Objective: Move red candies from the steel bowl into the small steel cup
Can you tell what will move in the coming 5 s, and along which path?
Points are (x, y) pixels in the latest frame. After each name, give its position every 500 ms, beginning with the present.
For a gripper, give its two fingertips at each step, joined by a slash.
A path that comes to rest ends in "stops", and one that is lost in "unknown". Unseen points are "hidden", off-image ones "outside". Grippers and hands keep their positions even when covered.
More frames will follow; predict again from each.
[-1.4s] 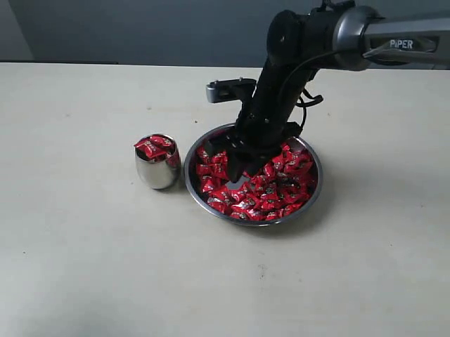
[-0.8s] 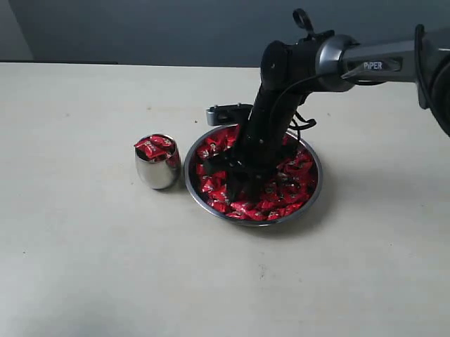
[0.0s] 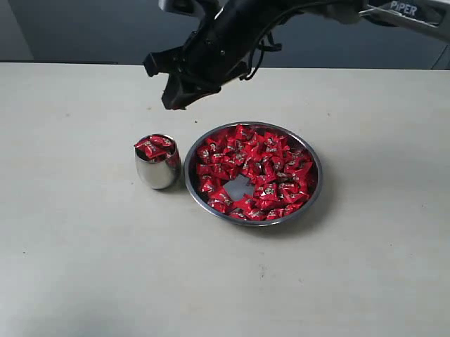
robot's right gripper: (161, 104)/(172, 104) (152, 140)/(162, 139) (149, 141)/(159, 138) (152, 140)/(162, 137) (148, 150)/(158, 146) (147, 153)/(162, 147) (143, 138)/(163, 130) (195, 63)/(195, 63) (335, 8)/(335, 8) outside outside

